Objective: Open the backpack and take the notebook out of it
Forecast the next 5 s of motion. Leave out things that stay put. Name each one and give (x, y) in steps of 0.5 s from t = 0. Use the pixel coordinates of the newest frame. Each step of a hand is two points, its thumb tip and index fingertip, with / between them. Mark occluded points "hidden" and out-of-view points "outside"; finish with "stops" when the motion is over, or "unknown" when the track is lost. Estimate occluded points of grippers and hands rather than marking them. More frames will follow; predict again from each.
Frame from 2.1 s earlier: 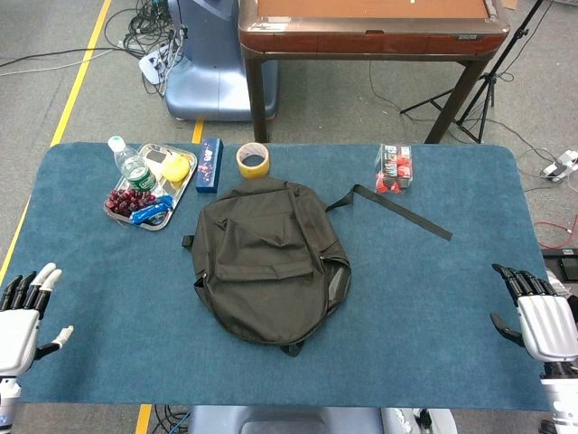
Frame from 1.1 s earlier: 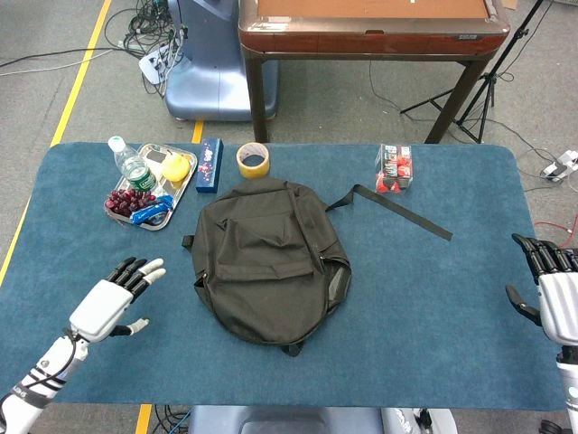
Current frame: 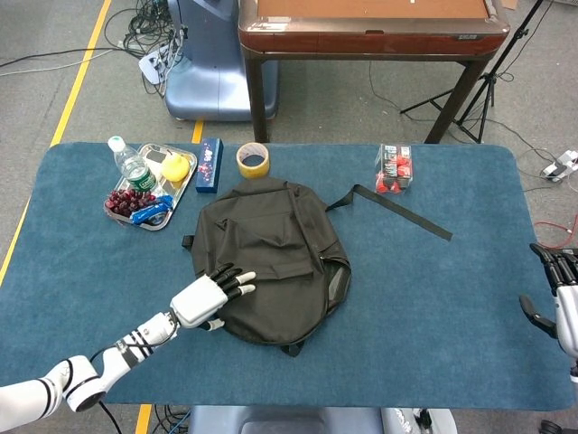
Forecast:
left hand: (223, 323)/(255, 288) (229, 317)/(246, 296) (230, 309)/(239, 298) (228, 298)/(231, 295) (225, 286)/(221, 290) (225, 270)/(221, 275) (224, 261)/(220, 267) (223, 258)/(219, 264) (222, 246)/(219, 252) (220, 241)/(217, 248) (215, 238)/(212, 244)
right hand: (521, 297)/(531, 245) (527, 299)/(539, 248) (529, 299)/(541, 249) (524, 299)/(534, 248) (513, 302)/(520, 250) (454, 316)/(445, 269) (381, 339)/(357, 302) (330, 335)/(302, 303) (312, 324)/(284, 294) (305, 318)/(280, 289) (301, 318)/(275, 291)

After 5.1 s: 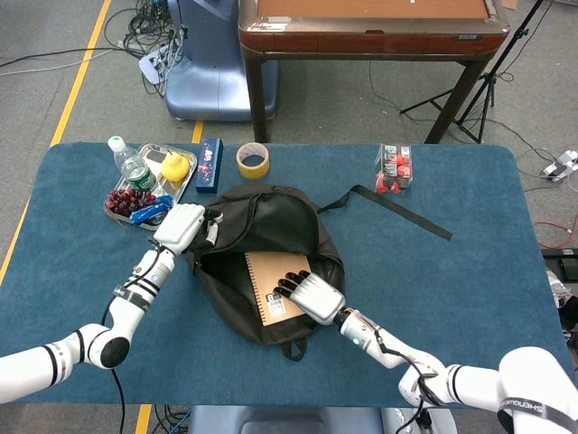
brown spiral notebook: (283, 284) (281, 282) (276, 277) (275, 274) (274, 272) (297, 277) (348, 268) (360, 248) (328, 245) (316, 261) (325, 280)
left hand: (214, 237)/(210, 243) (211, 236)/(209, 242) (207, 231)/(205, 237) (204, 228)/(202, 234) (201, 227)/(198, 234) (199, 240)/(197, 244) (205, 253)/(200, 250) (199, 249)/(192, 243) (192, 246)/(185, 240) (187, 247)/(182, 233) (175, 252)/(174, 225)
right hand: (300, 318)/(275, 291) (292, 316)/(266, 290) (287, 308)/(264, 288) (284, 303)/(264, 285) (285, 300)/(265, 285) (313, 293)/(299, 280) (369, 279)/(361, 266) (376, 257)/(368, 244) (333, 245)/(325, 230) (309, 265)/(288, 232) (338, 280)/(315, 238)

